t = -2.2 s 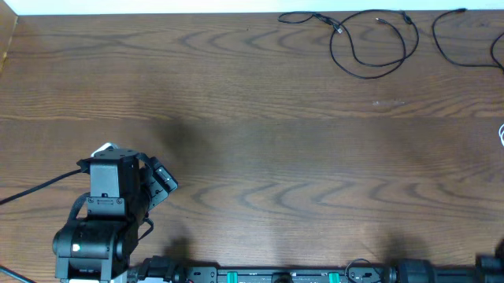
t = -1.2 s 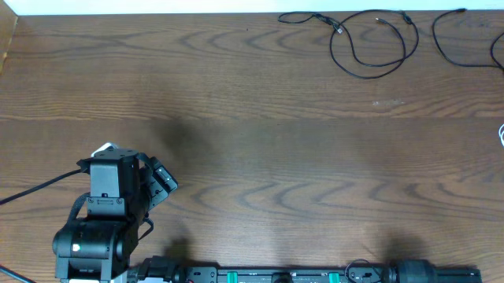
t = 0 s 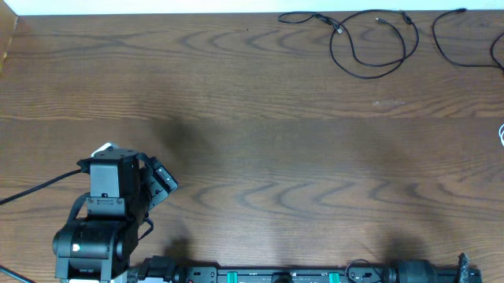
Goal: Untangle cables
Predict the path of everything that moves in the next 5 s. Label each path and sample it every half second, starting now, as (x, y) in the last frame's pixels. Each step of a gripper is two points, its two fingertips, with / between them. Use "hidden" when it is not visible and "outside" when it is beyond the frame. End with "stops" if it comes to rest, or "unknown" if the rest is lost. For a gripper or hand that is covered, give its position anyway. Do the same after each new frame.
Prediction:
robot's right gripper: (465, 252)/outside (443, 215)/outside (419, 177)/(495, 170) (402, 159)/(468, 151) (385, 152)/(440, 143) (379, 154)/(431, 144) (374, 155)/(424, 145) (368, 160)/(415, 147) (365, 165)/(409, 151) stops

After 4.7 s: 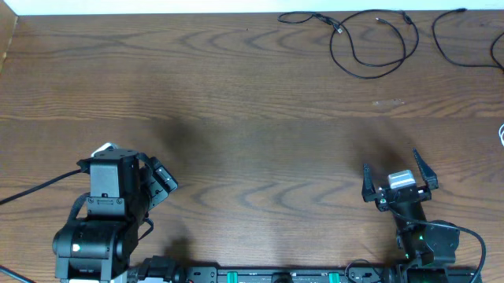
robot's left gripper: (126, 193)/(161, 167) (126, 193)/(161, 168) (126, 180)/(160, 155) (122, 166)/(156, 140) (95, 209)/(129, 186) (90, 232)/(122, 213) (97, 246)/(129, 231) (97, 246)/(129, 231) (108, 198)/(137, 184) (123, 179)/(151, 162) (132, 167)/(158, 151)

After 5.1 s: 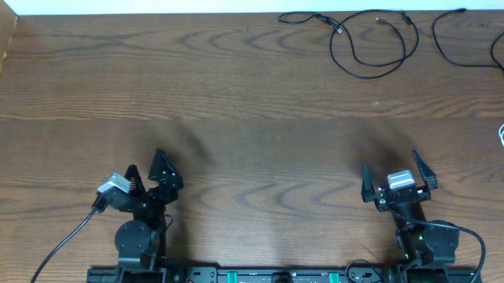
robot's left gripper: (133, 165)/(159, 150) (135, 166)/(162, 151) (134, 167)/(161, 152) (135, 168)/(162, 153) (132, 168)/(164, 154) (132, 167)/(165, 154) (132, 167)/(165, 154) (131, 167)/(165, 154) (132, 165)/(168, 155) (139, 162)/(177, 157) (140, 162)/(178, 157)

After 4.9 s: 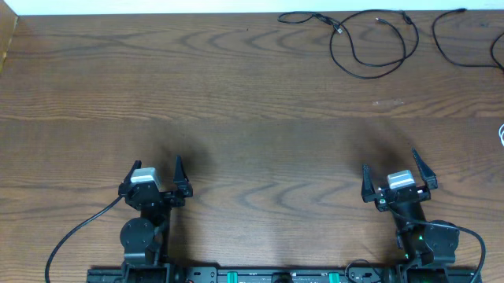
robot's right gripper: (364, 165)/(408, 151) (364, 165)/(408, 151) (370, 162)/(416, 153) (370, 162)/(416, 153) (372, 161)/(417, 153) (373, 161)/(419, 153) (376, 160)/(423, 154) (383, 157)/(429, 157) stops

